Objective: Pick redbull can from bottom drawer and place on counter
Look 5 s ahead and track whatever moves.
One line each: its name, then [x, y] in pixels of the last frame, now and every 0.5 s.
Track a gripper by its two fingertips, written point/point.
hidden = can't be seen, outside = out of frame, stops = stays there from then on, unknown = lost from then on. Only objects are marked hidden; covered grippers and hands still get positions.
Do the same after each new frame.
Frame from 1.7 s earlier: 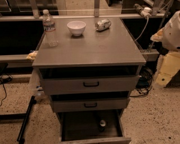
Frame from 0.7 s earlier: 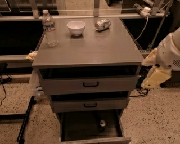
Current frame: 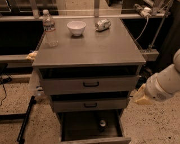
robot gripper: [134, 98]/[135, 102] [132, 99]/[133, 102] [129, 105]/[130, 108] [124, 113]/[125, 117] [120, 122]/[120, 125] [120, 122]/[120, 125] [118, 119]/[118, 122] [114, 116]/[115, 119] [113, 116]/[114, 119] [113, 118]/[113, 120] [112, 120]/[112, 122]

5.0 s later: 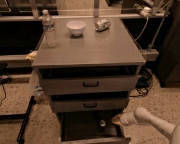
blue and silver Red Bull can: [102, 126] [102, 126] [102, 126] [102, 126] [102, 126] [102, 126] [102, 126] [102, 125] [103, 125] [104, 126] [106, 125]
robot gripper: [112, 120]/[112, 122] [111, 118]/[111, 124] [110, 117]/[109, 127] [109, 113]/[107, 130] [106, 114]/[105, 131] [104, 116]/[103, 131] [103, 117]/[102, 130] [103, 118]/[102, 128] [103, 119]/[102, 128] [104, 120]/[103, 129] [105, 118]/[105, 127]

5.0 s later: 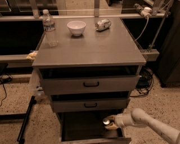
blue and silver Red Bull can: [106, 125] [105, 118] [105, 115] [105, 113] [105, 109] [106, 107] [108, 97] [113, 81] [116, 71] [116, 68] [114, 61]
robot gripper: [105, 118]/[105, 127] [105, 111]/[105, 120] [104, 108]/[104, 118] [104, 106]/[104, 117] [104, 101]/[103, 113] [105, 98]/[104, 111] [108, 88]/[106, 101] [114, 70]/[111, 83] [118, 60]/[114, 73] [118, 57]/[113, 70] [116, 50]/[111, 62]

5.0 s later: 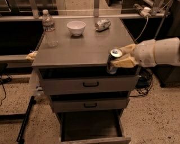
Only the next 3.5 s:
blue and silver Red Bull can: [114, 61] [111, 48] [110, 43] [110, 44] stops
robot gripper: [116, 50]/[111, 62] [113, 38]/[108, 49] [112, 34]/[106, 43] [112, 34]/[107, 42] [112, 35]/[107, 42] [112, 35]/[107, 43] [113, 36]/[107, 44] [113, 37]/[107, 45]

